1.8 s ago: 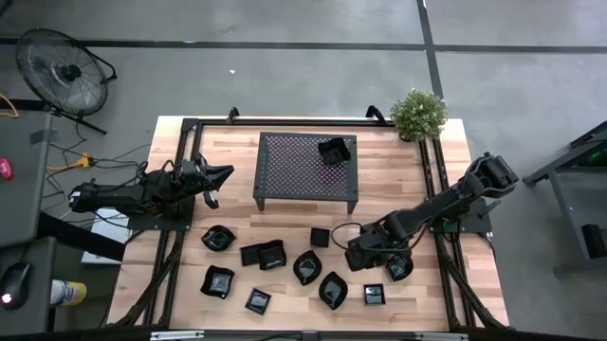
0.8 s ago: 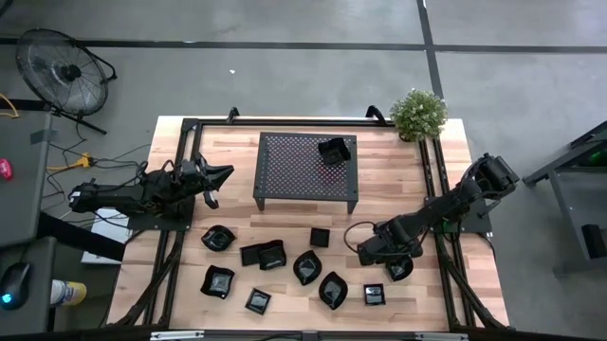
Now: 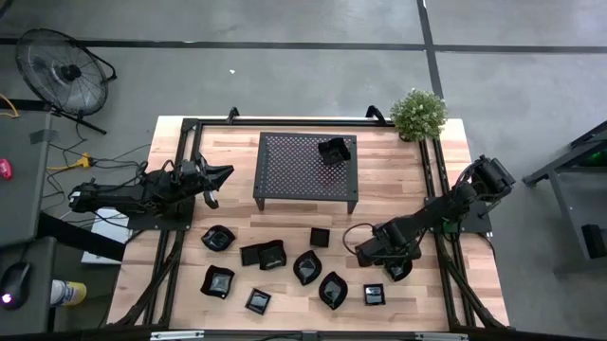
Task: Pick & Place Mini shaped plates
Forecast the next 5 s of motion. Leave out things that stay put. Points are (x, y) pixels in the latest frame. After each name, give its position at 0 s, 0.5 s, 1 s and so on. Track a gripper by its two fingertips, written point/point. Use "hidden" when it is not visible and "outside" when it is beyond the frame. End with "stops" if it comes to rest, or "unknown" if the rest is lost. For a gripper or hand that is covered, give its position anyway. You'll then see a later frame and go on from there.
black leaf-shaped dish: (398, 267) (397, 265) (392, 264) (394, 252) (388, 225) (373, 204) (356, 184) (327, 170) (308, 166) (304, 169) (304, 173)
robot's right gripper: (382, 263)/(388, 262) (385, 263)/(385, 263) (381, 263)/(381, 263) (387, 253)/(387, 253) (383, 231)/(383, 231) (378, 218)/(378, 218) (364, 208)/(364, 208) (331, 195)/(331, 195) (314, 179)/(314, 179) stops

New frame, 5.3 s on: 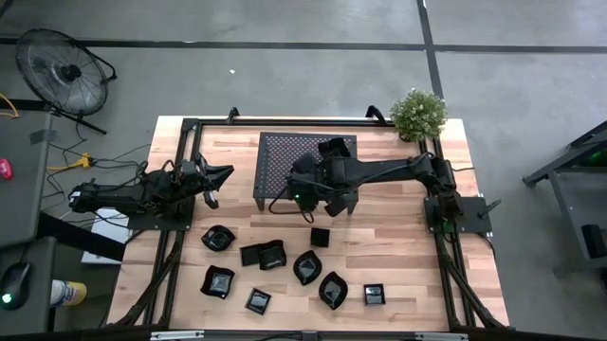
robot's right gripper: (315, 184)/(315, 184) (317, 188)/(314, 183) (318, 189)/(315, 180) (338, 214)/(338, 205) (366, 239)/(367, 230) (381, 265)/(382, 257) (387, 278)/(390, 271) (383, 287)/(390, 284) (380, 289)/(388, 287) stops

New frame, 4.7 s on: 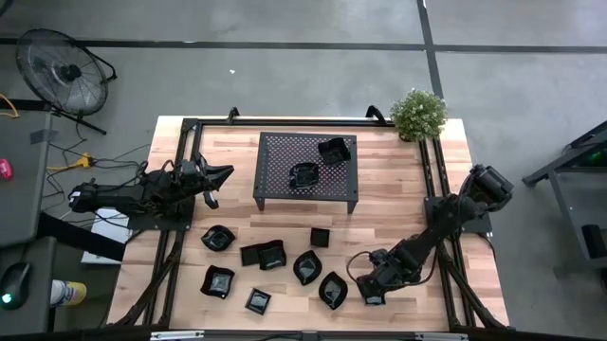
black square dish: (375, 295) (375, 296) (375, 297) (374, 296) (368, 287) (361, 279) (350, 265) (340, 251) (340, 251) (340, 250) (338, 246)
robot's right gripper: (379, 294)/(386, 292) (379, 292)/(386, 290) (381, 292)/(384, 291) (381, 291)/(382, 291) (380, 289)/(380, 289) (369, 277)/(370, 276) (353, 258)/(354, 258) (345, 245)/(345, 245) stops

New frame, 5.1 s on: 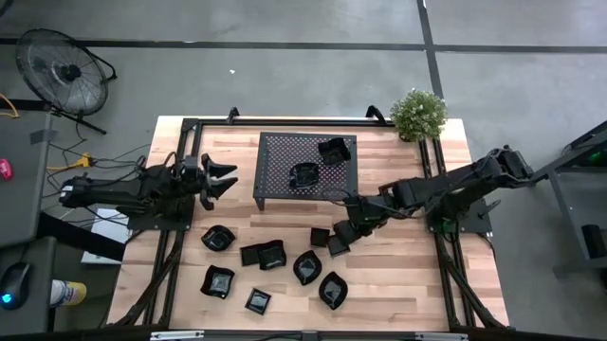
black square dish: (338, 244) (332, 234) (330, 225) (331, 223) (335, 223) (329, 214) (328, 204) (324, 199) (322, 198) stops
robot's left gripper: (237, 167)/(238, 179) (261, 175)/(263, 191) (282, 181)/(289, 193) (286, 201)/(293, 211) (301, 215)/(311, 223) (308, 211)/(318, 219) (308, 197)/(319, 208) (312, 193)/(322, 206) (319, 193)/(329, 206) (322, 197)/(325, 202) (323, 199)/(325, 201)
robot's right gripper: (343, 238)/(343, 238) (338, 226)/(339, 226) (337, 218)/(337, 218) (337, 217)/(337, 217) (340, 215)/(340, 215) (334, 208)/(334, 207) (334, 199)/(335, 199) (329, 190)/(329, 190) (327, 192)/(327, 192) stops

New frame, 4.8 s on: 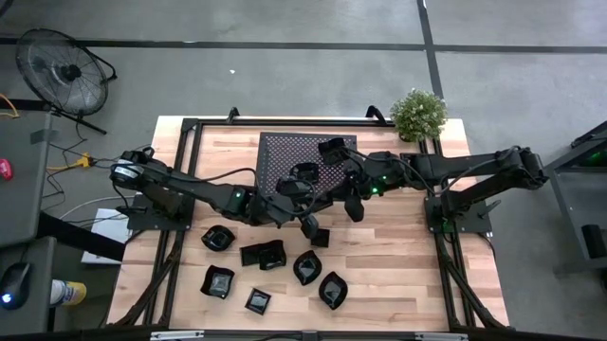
black square dish: (322, 200) (316, 190) (310, 180) (303, 170) (279, 146) (273, 142) (273, 146) (274, 150) stops
robot's left gripper: (323, 199)/(324, 200) (324, 199)/(325, 201) (324, 197)/(326, 199) (300, 166)/(302, 167) (274, 146)/(276, 146) (273, 143)/(274, 143) (270, 148)/(271, 147) (270, 150)/(273, 148) (270, 150)/(274, 148) (272, 153)/(276, 152) (269, 154)/(274, 153)
robot's right gripper: (327, 194)/(327, 194) (328, 199)/(328, 194) (346, 190)/(347, 183) (354, 188)/(356, 181) stops

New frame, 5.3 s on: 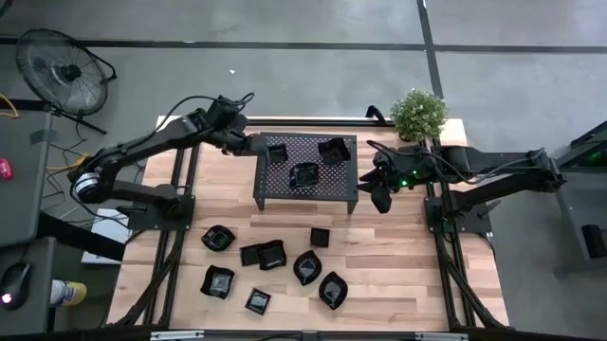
robot's left gripper: (261, 153)/(266, 153) (251, 163)/(255, 165) (248, 201)/(251, 206) (220, 204)/(224, 210) (226, 210)/(230, 216) (232, 213)/(235, 218) (232, 214)/(234, 220) (223, 205)/(224, 212) stops
robot's right gripper: (356, 187)/(359, 180) (356, 187)/(359, 181) (359, 193)/(362, 187) (360, 199)/(363, 195) (358, 224)/(361, 218) (360, 258)/(365, 254) (344, 285)/(349, 282) (344, 285)/(350, 282) (343, 280)/(348, 277) (339, 282)/(344, 278) (337, 283)/(341, 279)

